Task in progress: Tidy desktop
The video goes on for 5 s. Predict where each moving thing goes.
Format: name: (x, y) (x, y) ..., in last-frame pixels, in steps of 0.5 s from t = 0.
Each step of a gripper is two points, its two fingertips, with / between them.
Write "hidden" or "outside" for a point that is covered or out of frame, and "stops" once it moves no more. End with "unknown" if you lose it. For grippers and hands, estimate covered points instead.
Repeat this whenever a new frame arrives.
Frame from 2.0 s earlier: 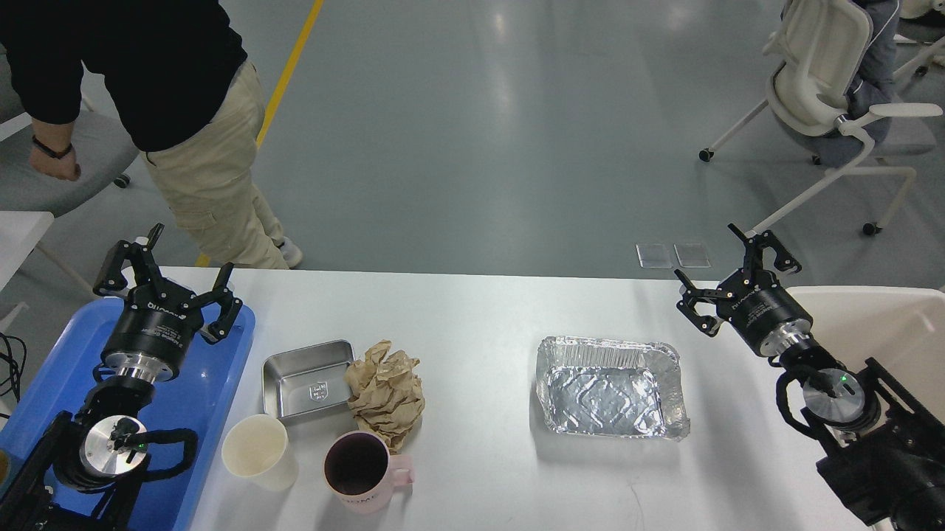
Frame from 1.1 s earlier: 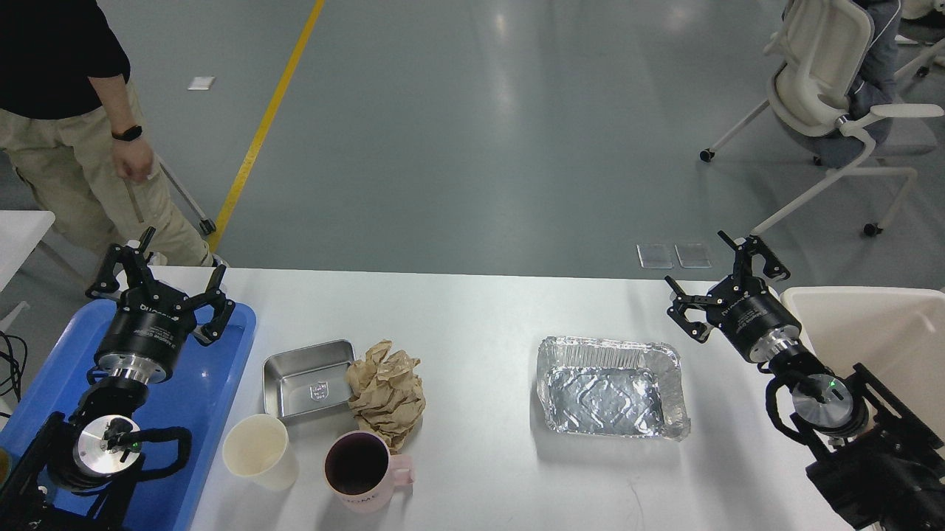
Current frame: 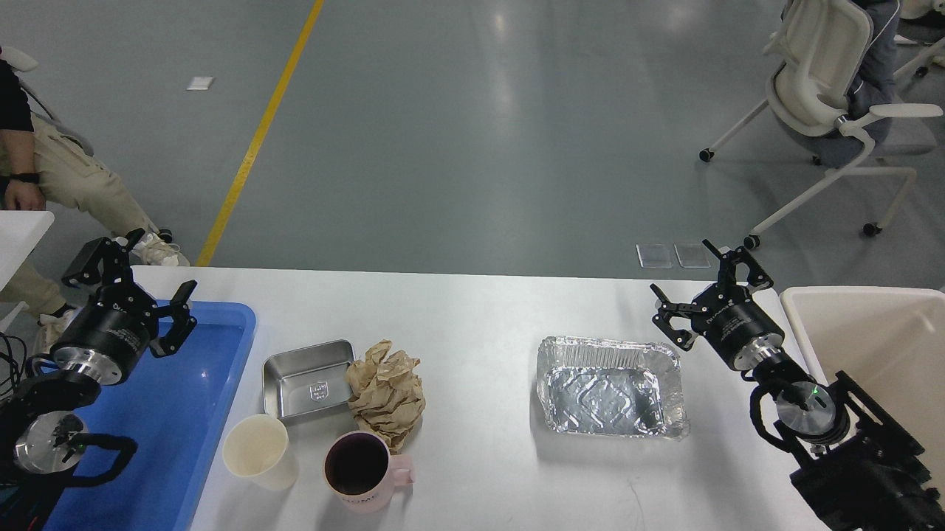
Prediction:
robot's left gripper: (138, 232)/(183, 281) outside outside outside (171, 239)/(112, 235) (336, 303)/(289, 272) (423, 409)/(384, 368) (446, 445)/(412, 395) (427, 476)/(396, 424) (403, 489)/(372, 437) (390, 514)/(360, 461)
robot's right gripper: (696, 239)/(649, 279) (688, 240)/(641, 280) (684, 241)/(638, 281) (683, 240)/(636, 280) (672, 233)/(625, 274) (663, 228)/(616, 269) (651, 225)/(603, 266) (650, 220)/(603, 261) stops

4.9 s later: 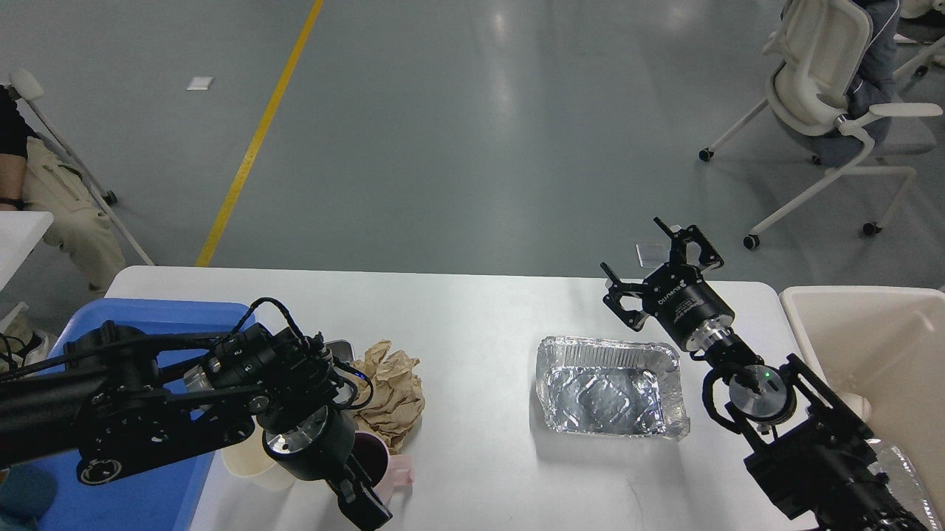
pink mug: (363, 471) (357, 474) (350, 476) (344, 478) (367, 475) (373, 485) stops
robot's left gripper: (392, 512)/(362, 459) (376, 507)/(344, 460) (364, 494)/(353, 480) (364, 497)/(364, 497) (382, 486)/(382, 486) (413, 477)/(413, 477) (401, 484)/(389, 467) (393, 341)/(358, 332) (246, 188)/(214, 209) (84, 255)/(38, 288) outside

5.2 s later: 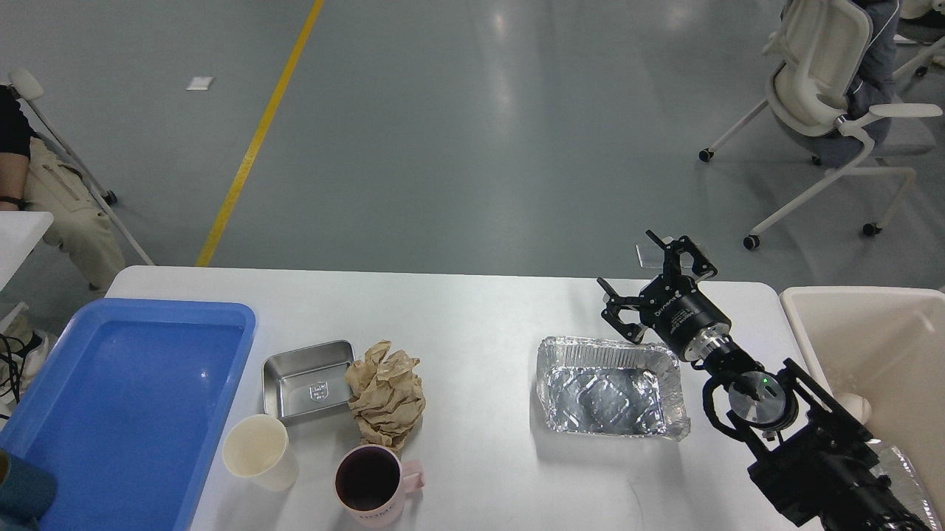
robot's left gripper: outside (85, 260)/(22, 281) (260, 302)/(209, 297) (398, 424)/(361, 384) (419, 483)/(389, 433) (416, 514)/(391, 466) (381, 512)/(379, 508) (372, 510)/(372, 510) (386, 488)/(386, 488) (436, 456)/(436, 456) (432, 450)/(424, 436)
robot's right gripper: (643, 229)/(599, 272) (641, 222)/(596, 266) (636, 213)/(590, 257) (631, 214)/(586, 258) (630, 209)/(584, 254) (634, 209)/(588, 253) stops

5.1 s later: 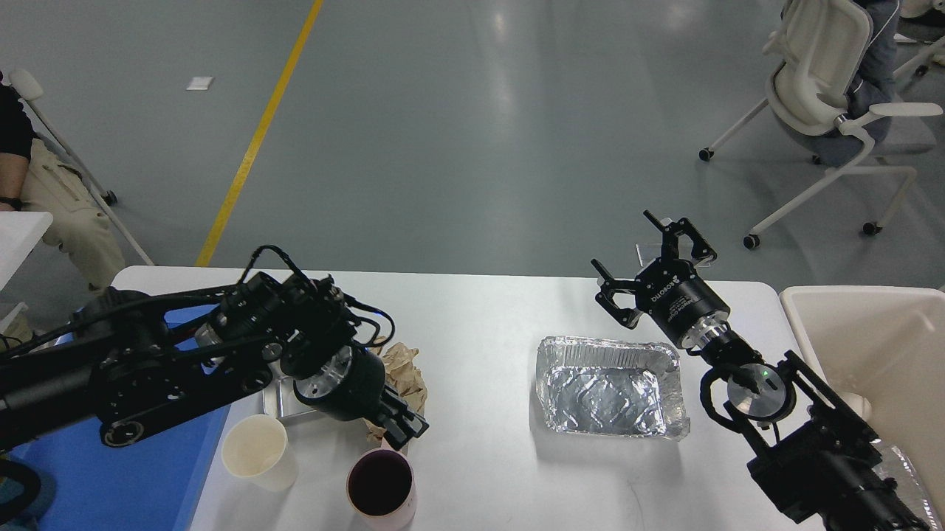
robot's left gripper: (437, 437)/(419, 412) (369, 268)/(328, 268) (183, 136)/(159, 179) (20, 239)/outside outside outside (23, 151)/outside (278, 252)/(225, 233) (406, 378)/(376, 327) (444, 499)/(430, 431) (432, 526)/(421, 455)
robot's right gripper: (640, 209)/(593, 253) (643, 216)/(597, 261) (653, 224)/(607, 268) (655, 229)/(609, 273) (653, 233)/(608, 276) (655, 232)/(610, 275) (654, 232)/(610, 276) (650, 221)/(605, 265) stops

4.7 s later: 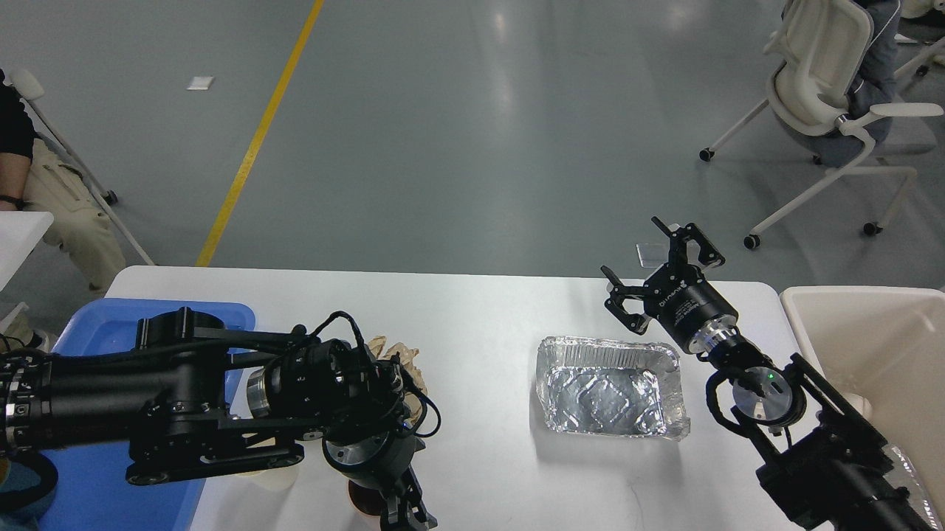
pink mug: (382, 487) (382, 487) (379, 484) (366, 468) (372, 467) (395, 472) (407, 471) stops
robot's left gripper: (440, 515)/(427, 445) outside/(406, 463) outside/(379, 485) (377, 490)/(377, 490) (383, 498)/(383, 498) (424, 476)/(424, 476) (426, 480)/(426, 480) (421, 326)/(398, 309) (225, 166)/(201, 182) outside outside
robot's right gripper: (649, 215)/(604, 260) (650, 215)/(605, 260) (652, 218)/(606, 262) (660, 218)/(614, 262) (662, 214)/(616, 258) (664, 208)/(617, 253) (666, 208)/(619, 253) (666, 214)/(620, 258) (681, 216)/(636, 261) (684, 226)/(639, 271) (678, 232)/(636, 277)

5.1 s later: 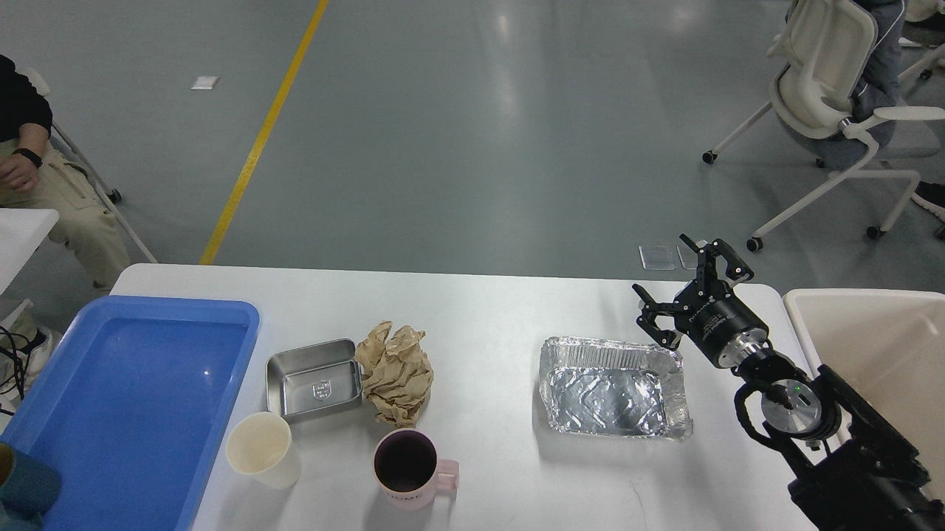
pink mug: (408, 469) (408, 469) (408, 469) (408, 469) (408, 469) (408, 469) (408, 469) (408, 469) (394, 473) (383, 477) (357, 471)
robot's left gripper: outside outside (76, 165)/(16, 188) (354, 242)/(307, 211) (453, 339)/(413, 294) (496, 391)/(459, 342) (416, 413)/(381, 365) (397, 451)/(361, 406) (373, 449)/(344, 417) (359, 452)/(359, 452) (347, 445)/(347, 445)

